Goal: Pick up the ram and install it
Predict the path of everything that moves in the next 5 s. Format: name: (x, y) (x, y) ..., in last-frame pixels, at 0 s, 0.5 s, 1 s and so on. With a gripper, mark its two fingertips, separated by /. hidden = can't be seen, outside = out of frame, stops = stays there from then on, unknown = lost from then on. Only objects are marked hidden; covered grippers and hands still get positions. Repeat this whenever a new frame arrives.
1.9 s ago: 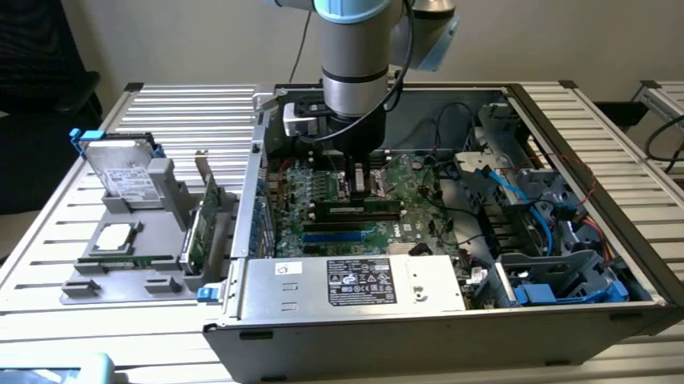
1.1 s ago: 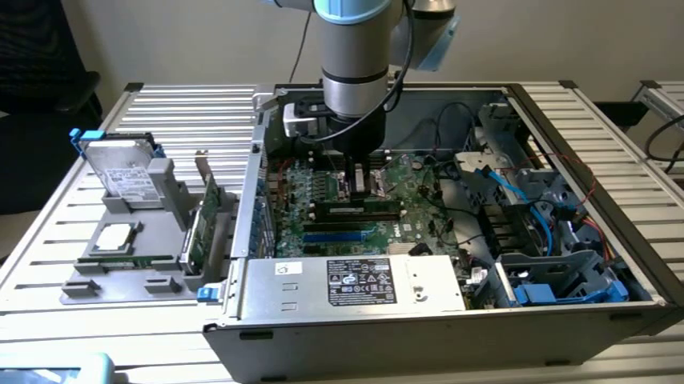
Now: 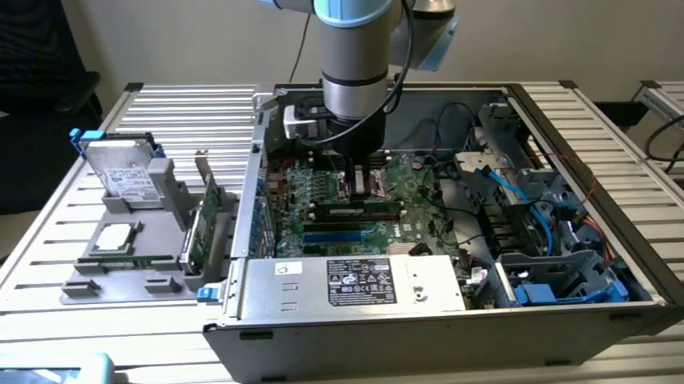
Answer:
gripper: (357, 206)/(357, 207) (357, 206)/(357, 207) (356, 201)/(357, 208) (360, 195)/(361, 202) (363, 194)/(364, 201) (363, 194)/(364, 201) (363, 194)/(364, 201) (363, 197)/(363, 198) (365, 197)/(365, 197) (374, 197)/(374, 197) (379, 197)/(379, 197)

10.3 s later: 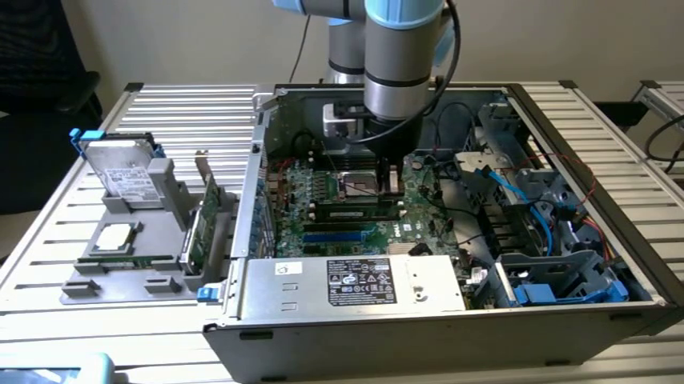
gripper: (384, 207)/(384, 207) (384, 206)/(384, 206) (381, 201)/(381, 201) (373, 201)/(373, 201) (363, 201)/(363, 202) (353, 202)/(353, 202) (344, 202)/(344, 202) (342, 202)/(342, 203) (339, 203)/(339, 203) stops

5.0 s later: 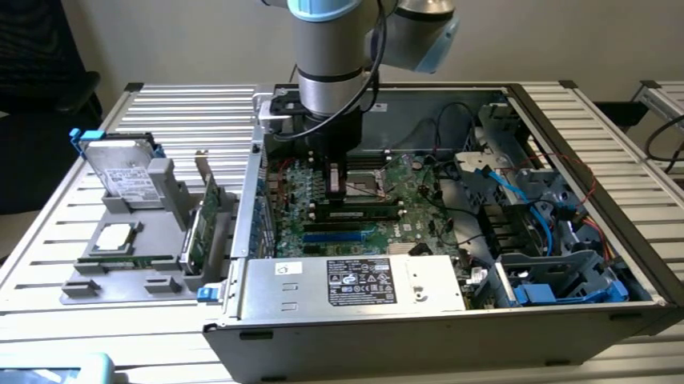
gripper: (336, 206)/(336, 206) (336, 207)/(336, 207) (336, 209)/(336, 209) (336, 208)/(336, 209) (339, 201)/(339, 202) (351, 200)/(351, 200) (362, 199)/(362, 200) stops

